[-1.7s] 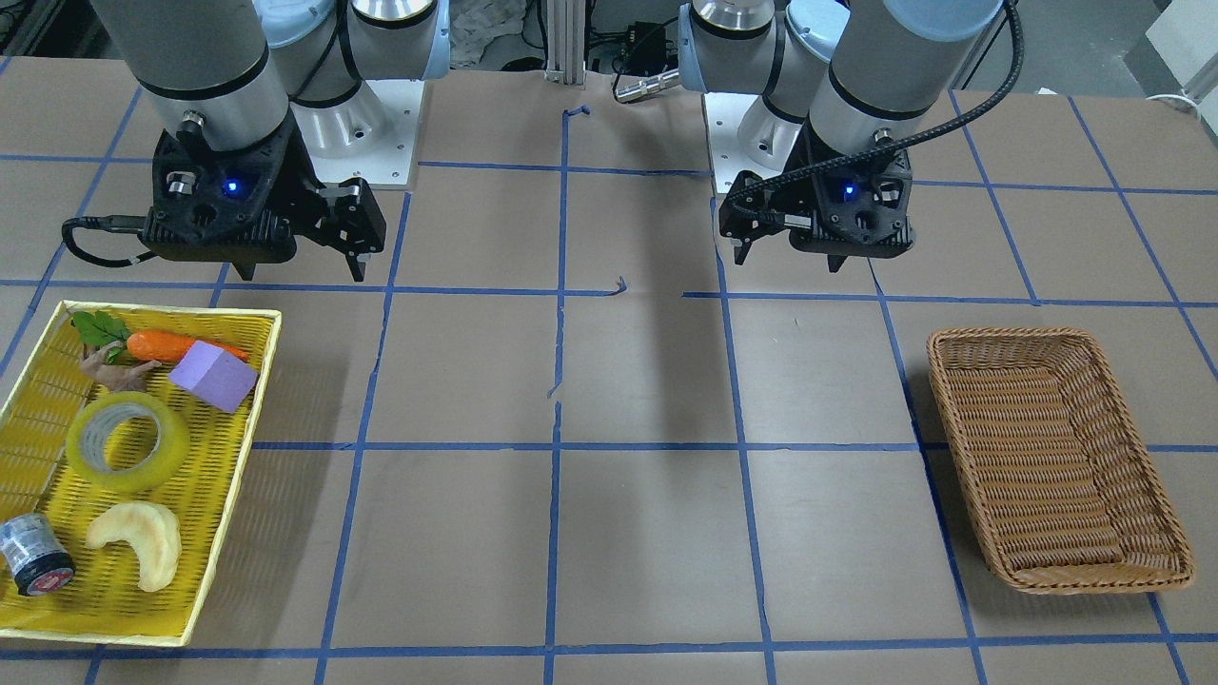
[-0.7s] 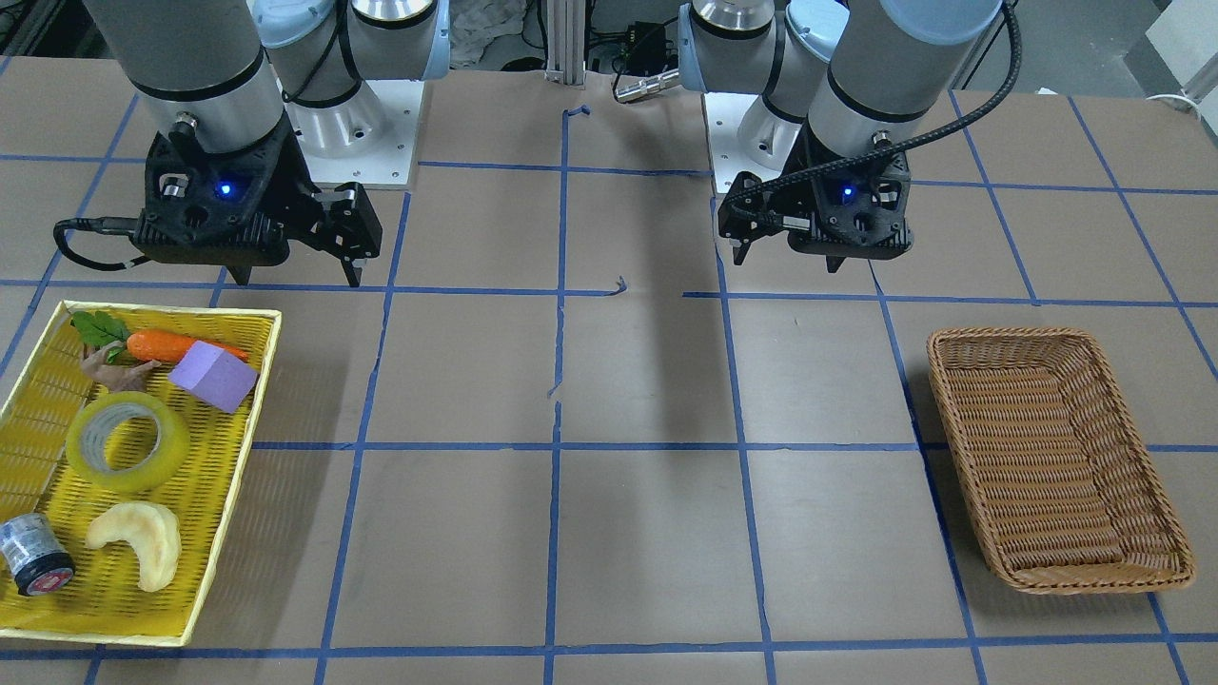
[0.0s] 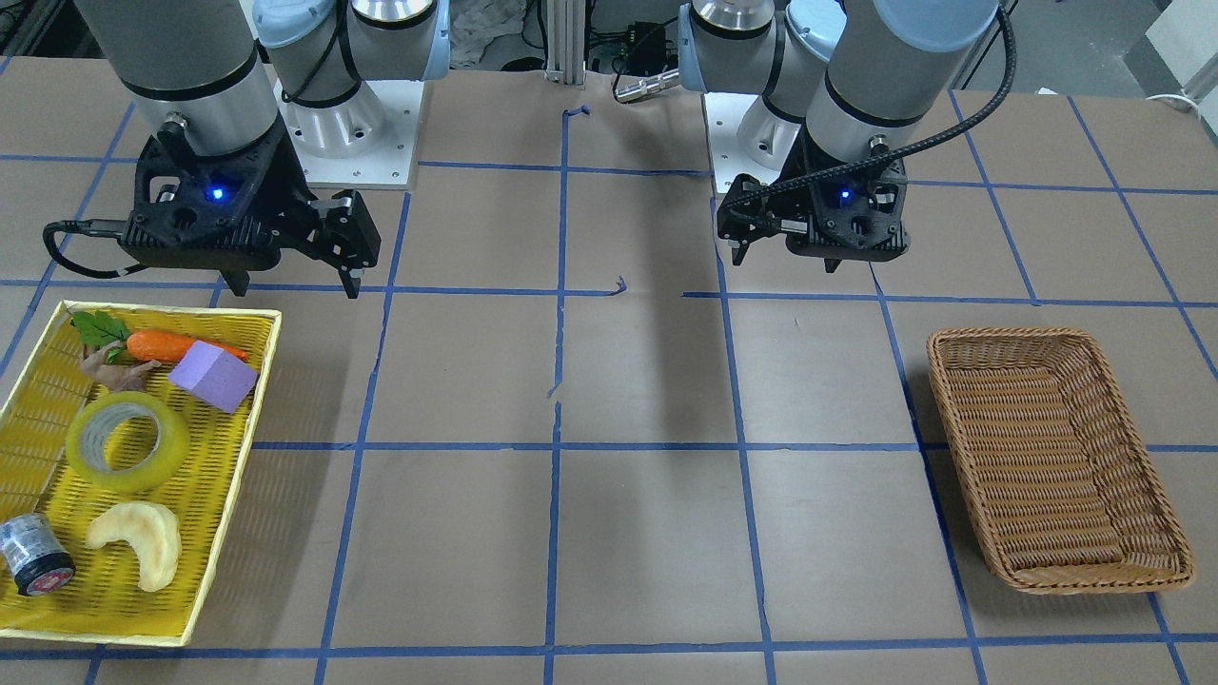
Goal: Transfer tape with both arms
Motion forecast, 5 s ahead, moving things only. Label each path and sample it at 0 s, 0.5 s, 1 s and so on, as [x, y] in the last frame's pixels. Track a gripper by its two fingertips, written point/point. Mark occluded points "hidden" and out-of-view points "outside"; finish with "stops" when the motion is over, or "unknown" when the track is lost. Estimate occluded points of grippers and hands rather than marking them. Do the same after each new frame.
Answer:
yellow tape roll: [128, 441] [128, 441] [128, 441] [128, 441] [128, 441] [128, 441] [126, 438] [124, 434] [124, 431] [164, 450] [212, 471]
robot's right gripper: [352, 291]/[250, 289] [352, 291]/[251, 288] [352, 290]/[251, 287] [333, 294]/[231, 291] [194, 335]/[89, 337] [88, 385]/outside [109, 431]/[27, 450] [113, 437]/[59, 449] [88, 440]/[69, 443] [60, 456]/[39, 460] [175, 479]/[152, 484]

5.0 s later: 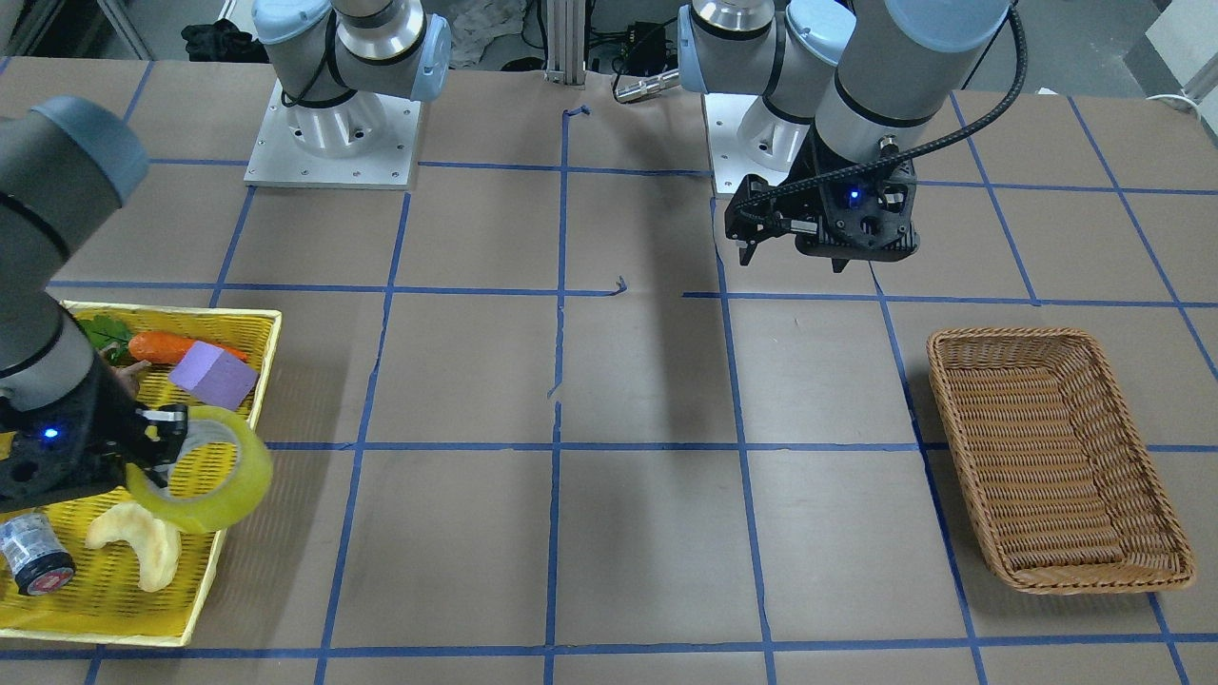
yellow tape roll: [200, 468] [340, 506] [479, 544] [534, 556] [554, 561] stops
robot's left gripper: [830, 266]/[746, 260] [831, 266]/[748, 260] [833, 266]/[749, 261] [832, 266]/[749, 261] [832, 267]/[748, 261] [833, 267]/[749, 261] [828, 285]/[744, 278] [778, 365]/[694, 356] [724, 450]/[639, 439] [689, 547]/[605, 536] [660, 590]/[582, 582]
robot's right gripper: [160, 478]/[137, 483] [325, 480]/[304, 484] [442, 549]/[423, 552] [519, 568]/[501, 572] [523, 567]/[505, 571] [532, 551]/[481, 561] [510, 484]/[423, 497] [383, 348]/[285, 352] [350, 264]/[252, 264] [352, 251]/[253, 251] [352, 250]/[253, 250]

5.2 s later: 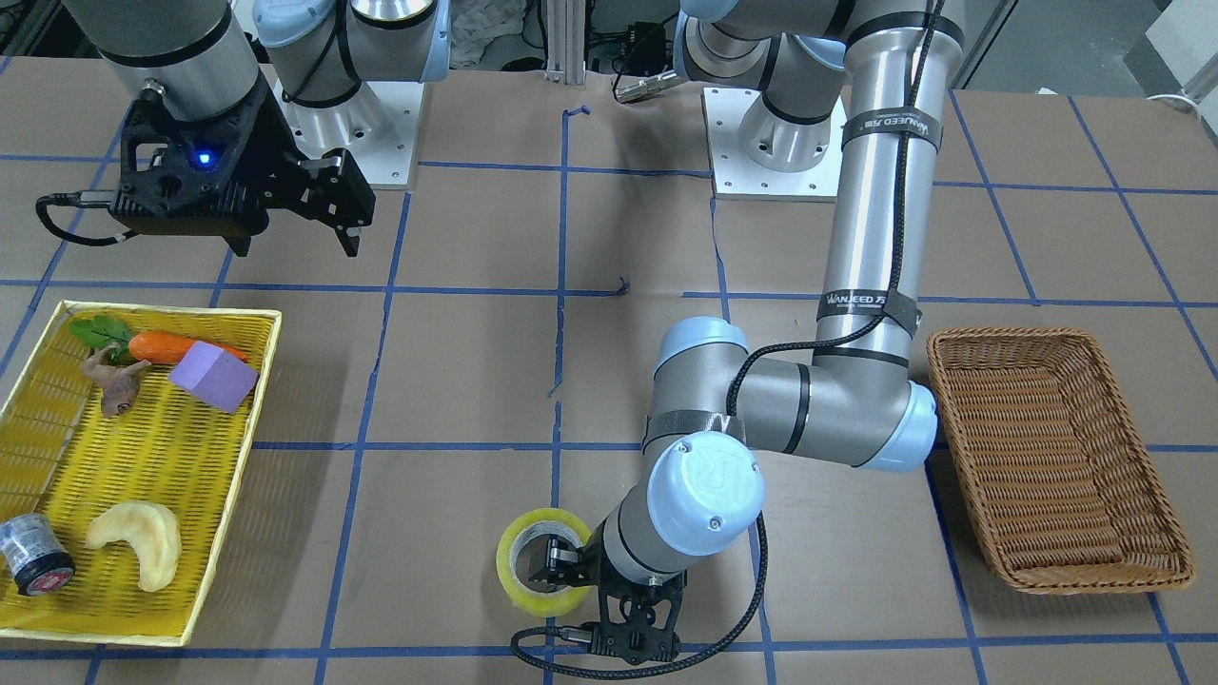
yellow tape roll: [546, 561] [546, 561] [628, 555] [723, 547] [824, 524] [937, 466] [1044, 412] [1033, 422] stops
robot's left gripper: [630, 589]/[553, 580] [608, 573]/[537, 564] [591, 555]/[568, 552] [694, 563]/[676, 561] [897, 533]/[878, 531] [1054, 463]/[1036, 462] [1082, 418]/[1066, 416] [1084, 429]/[1064, 427] [1123, 445]/[1049, 444] [1018, 430]/[943, 433] [908, 363]/[827, 366]

